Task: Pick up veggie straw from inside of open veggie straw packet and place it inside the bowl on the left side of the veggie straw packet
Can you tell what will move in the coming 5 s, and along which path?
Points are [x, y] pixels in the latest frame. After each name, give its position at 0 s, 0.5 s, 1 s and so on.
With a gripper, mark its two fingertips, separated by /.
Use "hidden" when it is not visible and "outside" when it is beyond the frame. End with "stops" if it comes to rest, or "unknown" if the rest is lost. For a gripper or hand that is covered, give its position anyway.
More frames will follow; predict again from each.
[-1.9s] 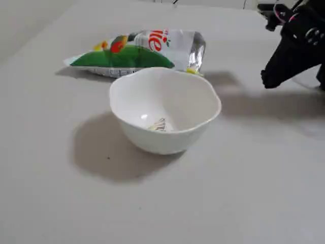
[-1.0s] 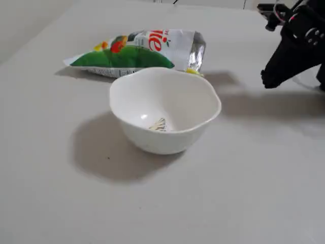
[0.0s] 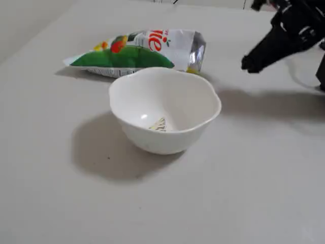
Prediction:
yellow veggie straw: [191, 71] [191, 71] [191, 71] [191, 71] [191, 70] [191, 68] [196, 61] [221, 46] [229, 24] [184, 87] [156, 126]
black gripper: [244, 63]/[251, 71] [213, 43]/[224, 49] [198, 54]/[208, 59] [191, 62]/[199, 66] [190, 66]/[194, 69] [188, 65]/[193, 68] [190, 60]/[194, 65] [221, 46]/[224, 51] [233, 24]/[237, 34] [200, 63]/[204, 71] [180, 86]/[184, 94]

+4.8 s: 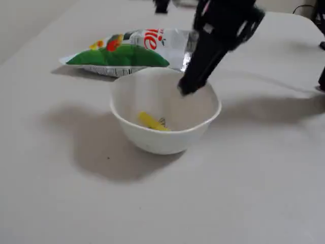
black gripper: [180, 86]/[184, 94] outside outside [247, 56]/[250, 68] [247, 66]/[250, 78] stops

